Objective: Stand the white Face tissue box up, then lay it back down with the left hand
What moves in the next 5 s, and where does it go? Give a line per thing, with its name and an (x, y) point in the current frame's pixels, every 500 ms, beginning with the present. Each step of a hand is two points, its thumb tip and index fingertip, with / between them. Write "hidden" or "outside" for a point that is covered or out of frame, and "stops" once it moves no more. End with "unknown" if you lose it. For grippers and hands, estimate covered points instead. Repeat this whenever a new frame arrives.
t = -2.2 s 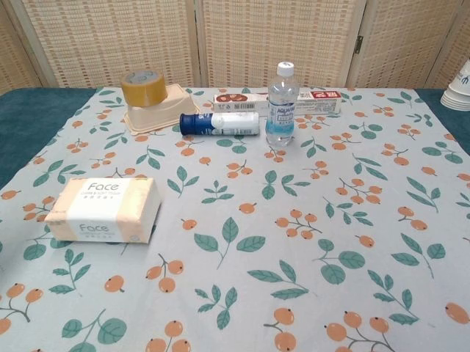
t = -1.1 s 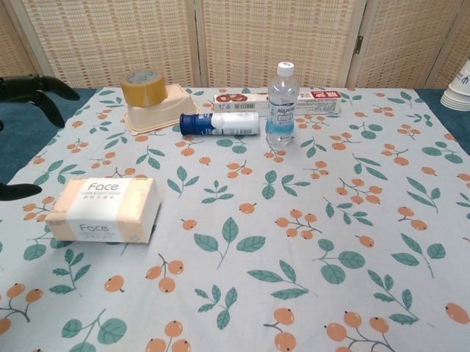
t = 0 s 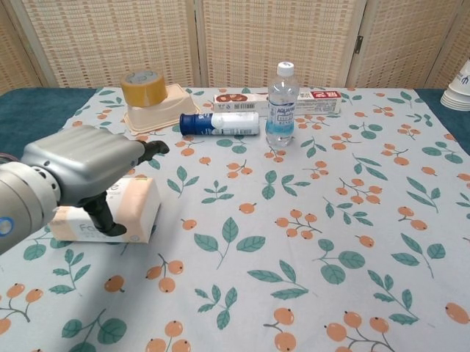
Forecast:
white and peach Face tissue pack: (104, 210) (104, 210) (105, 209) (110, 202) (129, 176) (158, 126) (152, 122) (137, 142) (134, 145) (130, 149) (127, 153)
left robot hand: (126, 230)/(168, 151) (127, 231)/(165, 159) (130, 231)/(166, 165) (129, 227)/(163, 168) (148, 198)/(173, 143) (170, 133)/(169, 75) (159, 120)/(143, 68) (142, 136)/(123, 95) (139, 138)/(118, 100) (135, 142)/(114, 105) (132, 148)/(98, 98)

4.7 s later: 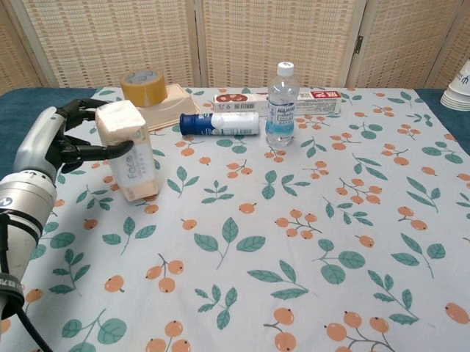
left robot hand: (133, 144)/(112, 106) (131, 150)/(94, 96) (124, 150)/(91, 91) (101, 141)/(76, 73) (89, 155)/(97, 86) (87, 152)/(115, 83) (101, 133)/(124, 68) (107, 135)/(123, 72) (104, 141)/(118, 78) (104, 145)/(119, 84) (112, 145)/(126, 84)

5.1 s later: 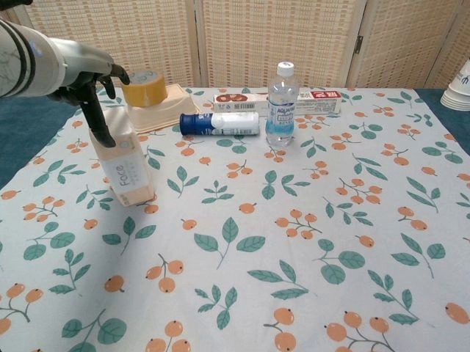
white and peach Face tissue pack: (122, 155) (122, 155) (121, 156) (120, 152) (138, 116) (150, 77) (147, 118) (164, 146) (176, 163) (177, 177) (176, 183)
left robot hand: (114, 145)/(128, 84) (115, 151)/(128, 90) (110, 157)/(123, 101) (108, 155)/(122, 105) (124, 121)/(128, 68) (130, 92)/(113, 38) (125, 141)/(109, 88) (145, 168)/(131, 118) (157, 185)/(143, 137) (158, 198)/(146, 152) (159, 205)/(146, 155)

